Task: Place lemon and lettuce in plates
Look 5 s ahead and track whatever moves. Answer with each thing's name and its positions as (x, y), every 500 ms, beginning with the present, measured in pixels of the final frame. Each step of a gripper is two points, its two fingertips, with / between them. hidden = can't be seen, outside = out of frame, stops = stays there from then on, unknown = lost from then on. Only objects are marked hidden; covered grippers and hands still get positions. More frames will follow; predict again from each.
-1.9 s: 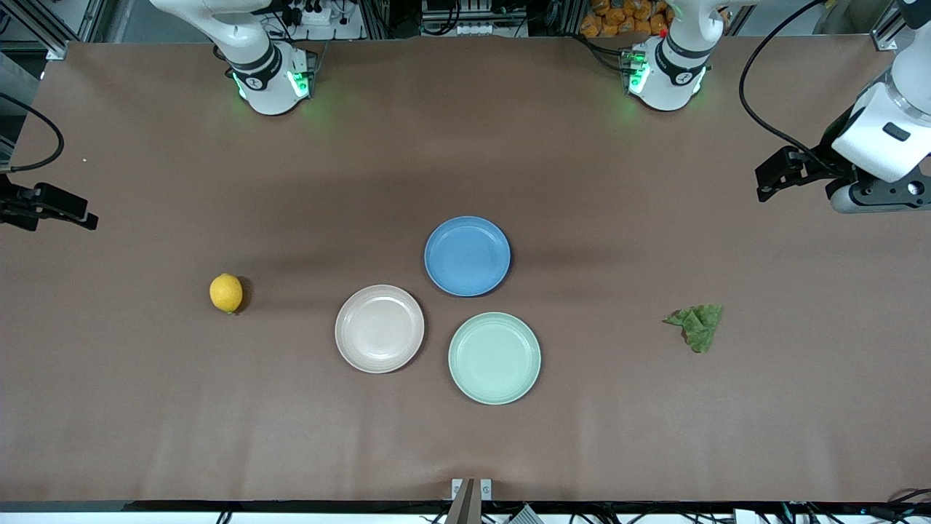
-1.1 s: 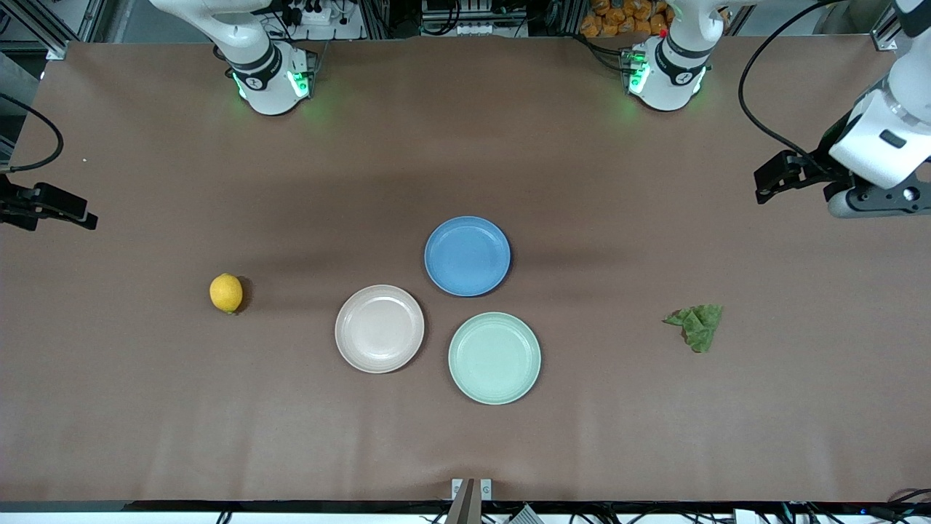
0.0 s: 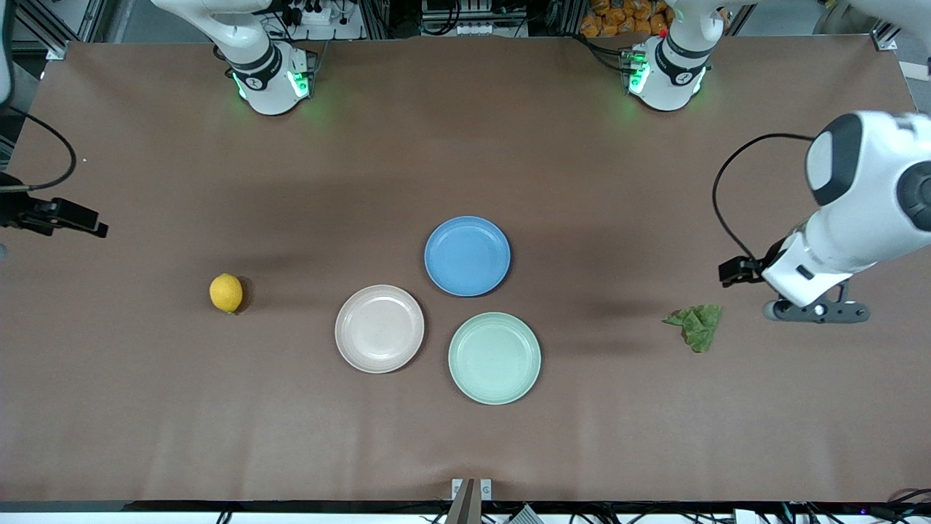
yellow lemon: (225, 293) (225, 293) (225, 293) (225, 293) (225, 293) (225, 293) (225, 293) (225, 294) (225, 296) (223, 301) (223, 313)
green lettuce leaf: (697, 326) (697, 326) (697, 326) (697, 326) (697, 326) (698, 327) (695, 328) (676, 325) (620, 317) (552, 326) (513, 336)
robot's left gripper: (725, 284)/(776, 286) (703, 310)/(747, 312) (691, 329)/(732, 333) (682, 328)/(722, 331) (682, 326)/(719, 329) (692, 330)/(702, 330) (698, 337)/(700, 337) (678, 331)/(680, 332) (614, 319)/(616, 320) (545, 337)/(547, 338) (503, 339)/(510, 344)
robot's right gripper: (56, 231)/(106, 233) (127, 256)/(170, 256) (149, 268)/(190, 268) (180, 282)/(218, 281) (201, 289)/(239, 287) (210, 289)/(246, 288) (212, 290)/(248, 289) (215, 293)/(251, 291) (223, 294)/(247, 293) (220, 298)/(243, 296) (215, 311)/(240, 309)

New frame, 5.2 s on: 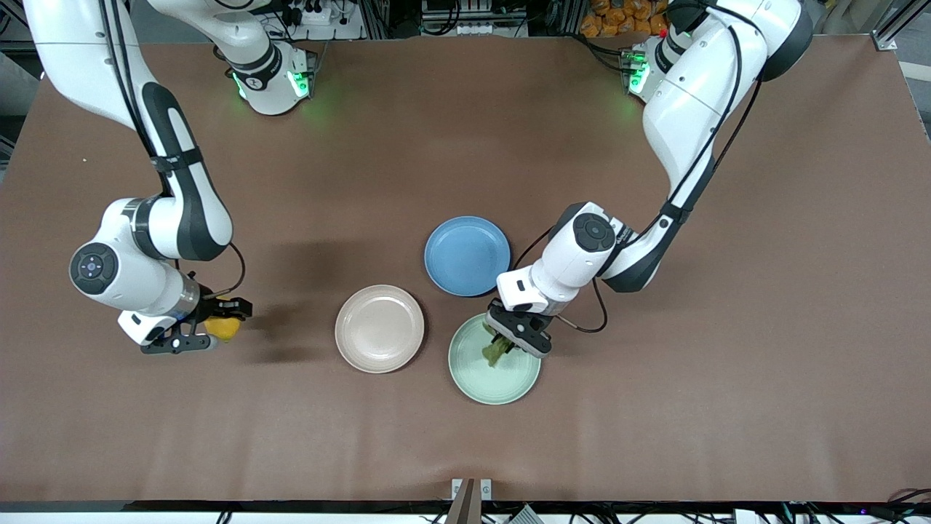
yellow lemon: (223, 320) (266, 335) (306, 339) (333, 334) (358, 330) (371, 326) stops
robot's left gripper: (493, 341)/(505, 349) (492, 345)/(530, 368) (544, 336)/(587, 357) (620, 304)/(669, 318) (681, 259)/(736, 269) (733, 232)/(793, 236) (776, 203)/(842, 203) (788, 190)/(854, 188) (783, 187)/(849, 185) (771, 186)/(836, 187) (778, 189)/(844, 188)
robot's right gripper: (219, 319)/(244, 317) (259, 332)/(285, 328) (302, 338)/(328, 337) (335, 328)/(360, 329) (352, 327)/(376, 329) (366, 324)/(390, 326) (364, 322)/(394, 325) (358, 322)/(395, 326) (357, 322)/(394, 330) (318, 323)/(356, 329) (275, 322)/(316, 322)

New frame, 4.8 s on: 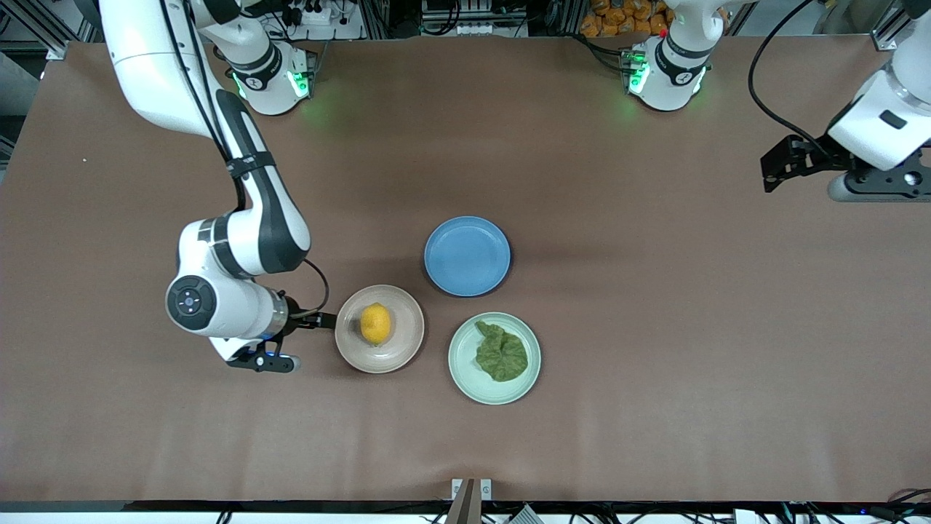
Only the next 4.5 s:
robot's left gripper: (770, 188)/(835, 188) (777, 189)/(842, 188) (782, 188)/(848, 187) (793, 182)/(859, 179) (789, 180)/(856, 178) (786, 177)/(853, 176) (774, 175)/(840, 175) stops
robot's right gripper: (290, 319)/(330, 322) (238, 326)/(279, 324) (171, 305)/(213, 297) (118, 280)/(166, 272) (70, 245)/(122, 238) (24, 205)/(82, 199) (22, 210)/(81, 203) (31, 221)/(91, 216) (27, 224)/(86, 220) (22, 223)/(81, 220)

